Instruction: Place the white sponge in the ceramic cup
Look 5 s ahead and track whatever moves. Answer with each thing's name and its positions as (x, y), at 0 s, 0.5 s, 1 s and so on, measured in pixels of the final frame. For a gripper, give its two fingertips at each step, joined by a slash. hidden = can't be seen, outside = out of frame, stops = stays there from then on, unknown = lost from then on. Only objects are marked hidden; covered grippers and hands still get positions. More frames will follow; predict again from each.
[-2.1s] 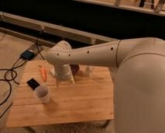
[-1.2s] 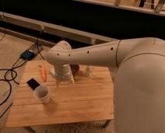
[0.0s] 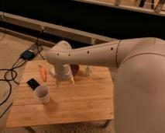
robot's right gripper: (58, 87)/(74, 86) (58, 87)/(74, 86) (58, 87)/(74, 86) (58, 87)/(74, 86) (58, 87)/(74, 86) (57, 88)/(73, 85) (54, 86)/(68, 81) (55, 82)/(67, 76) (55, 81)/(65, 74) (52, 78)/(62, 71) (50, 76)/(59, 69)

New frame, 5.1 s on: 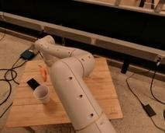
white sponge: hidden hidden hidden hidden hidden hidden hidden hidden hidden (51, 69) (49, 72)
robot's right gripper: (49, 76)/(59, 69) (49, 77)/(59, 69) (50, 76)/(59, 68) (50, 77)/(59, 69) (51, 77)/(60, 70) (54, 77)/(59, 72) (56, 74)/(57, 73) (56, 71)/(56, 70) (55, 71)/(56, 70) (52, 73)/(53, 73) (50, 76)/(51, 75)

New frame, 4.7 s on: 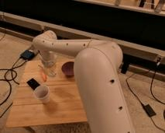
white sponge: (49, 70) (48, 74) (46, 79) (41, 82) (39, 85) (38, 88) (38, 90) (38, 91) (38, 91) stops
robot's right gripper: (51, 74)/(52, 73) (50, 77)/(50, 76) (48, 82)/(49, 81) (44, 84)/(45, 84) (42, 88)/(43, 87) (41, 90)/(42, 89) (40, 93)/(42, 89) (37, 98)/(44, 85) (36, 100)/(45, 83) stops

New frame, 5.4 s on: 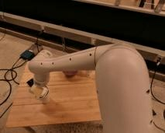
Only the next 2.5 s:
robot's right gripper: (37, 99)/(45, 83) (36, 98)/(45, 82) (38, 94)/(48, 78) (41, 93)/(50, 77) (42, 93)/(51, 77) (42, 95)/(51, 78)

